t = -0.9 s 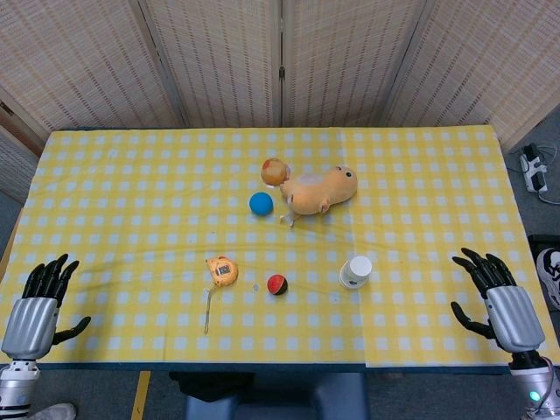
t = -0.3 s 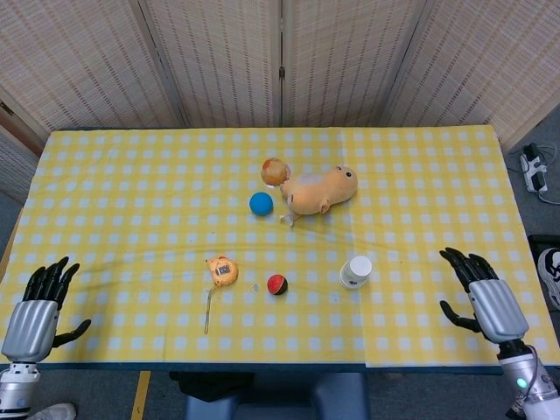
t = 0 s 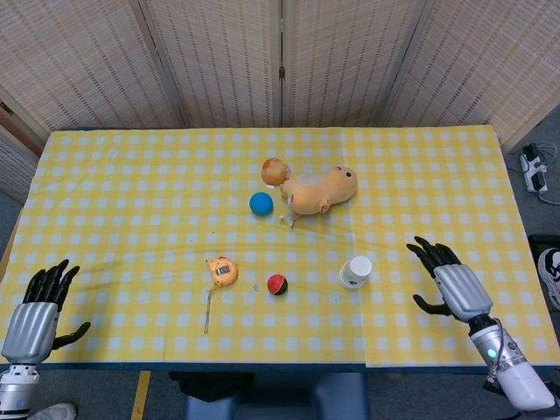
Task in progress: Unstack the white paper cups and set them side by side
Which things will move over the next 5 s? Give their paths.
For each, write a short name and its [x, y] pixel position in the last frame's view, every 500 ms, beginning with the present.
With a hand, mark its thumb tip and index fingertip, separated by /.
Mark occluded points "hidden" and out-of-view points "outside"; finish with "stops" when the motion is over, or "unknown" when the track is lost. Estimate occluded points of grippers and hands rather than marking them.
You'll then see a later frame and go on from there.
white paper cup: [356, 271] [356, 271] [356, 271] [356, 271] [356, 271] [355, 270] [363, 262] [367, 259] [364, 266] [364, 264] [353, 262]
left robot hand: [89, 324]/[79, 267] [89, 328]/[81, 271] [89, 330]/[81, 273] [87, 330]/[78, 273] [87, 330]/[79, 273] [87, 331]/[78, 274] [87, 331]/[79, 274] [89, 332]/[82, 274] [92, 332]/[85, 275] stops
right robot hand: [415, 296]/[407, 245] [385, 285]/[373, 244] [371, 282]/[357, 246] [365, 279]/[352, 249] [363, 277]/[352, 251] [362, 276]/[352, 253] [371, 269]/[362, 245] [377, 267]/[366, 243] [373, 273]/[362, 249] [374, 271]/[363, 247] [364, 269]/[352, 245]

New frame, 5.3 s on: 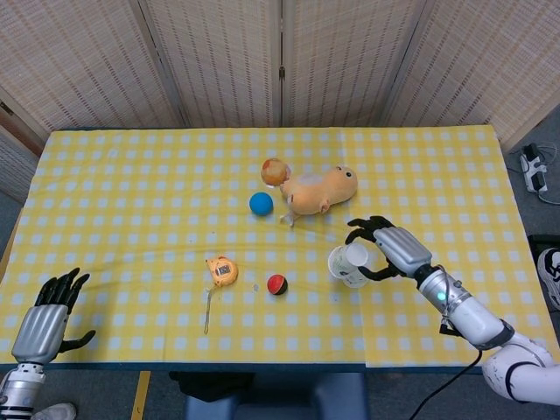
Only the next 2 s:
white paper cup: [347, 261] [332, 271] stops
right robot hand: [359, 268]/[346, 243] [339, 277]/[328, 255] [339, 277]/[326, 255] [347, 272]/[333, 245] [402, 268]/[394, 226]

